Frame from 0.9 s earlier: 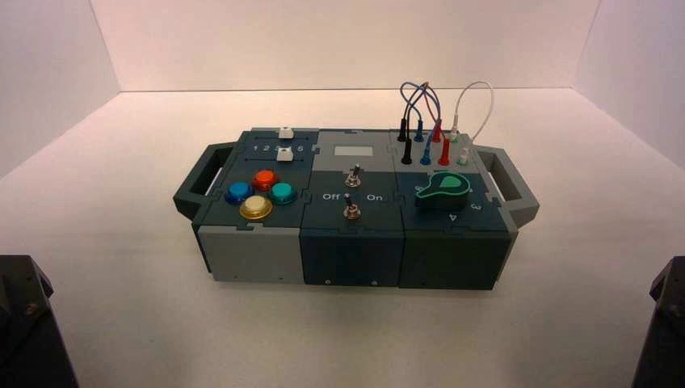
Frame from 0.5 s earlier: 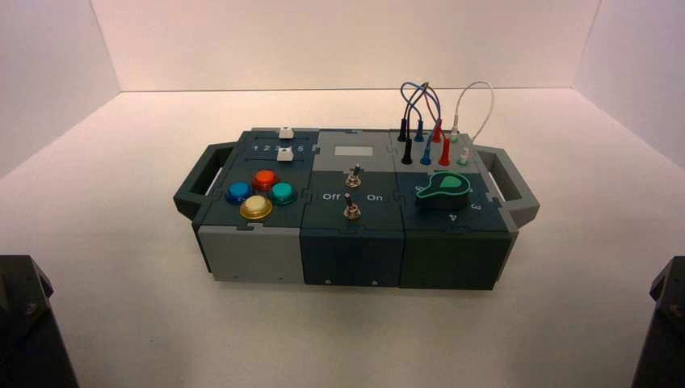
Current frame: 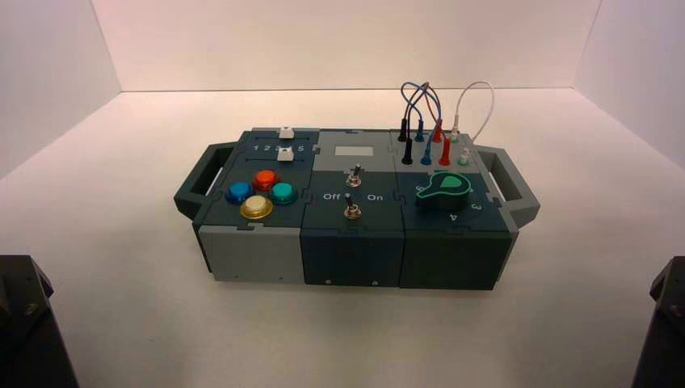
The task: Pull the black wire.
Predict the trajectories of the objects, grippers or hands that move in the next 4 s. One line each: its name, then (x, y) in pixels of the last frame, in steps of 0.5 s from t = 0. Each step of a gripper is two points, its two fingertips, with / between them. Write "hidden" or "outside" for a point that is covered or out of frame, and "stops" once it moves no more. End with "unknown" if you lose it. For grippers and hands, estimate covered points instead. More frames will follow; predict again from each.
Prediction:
black wire plug: (408, 151) (408, 151) (408, 151) (408, 151) (408, 151) (408, 151) (408, 151) (406, 134) (404, 116)
robot's left gripper: outside outside (185, 19)/(185, 19) stops
robot's right gripper: outside outside (435, 62)/(478, 61) (397, 126)/(446, 117) (392, 138)/(441, 128) (382, 146)/(430, 134) (389, 155)/(437, 142) (409, 149)/(418, 147) (407, 112)/(416, 110)

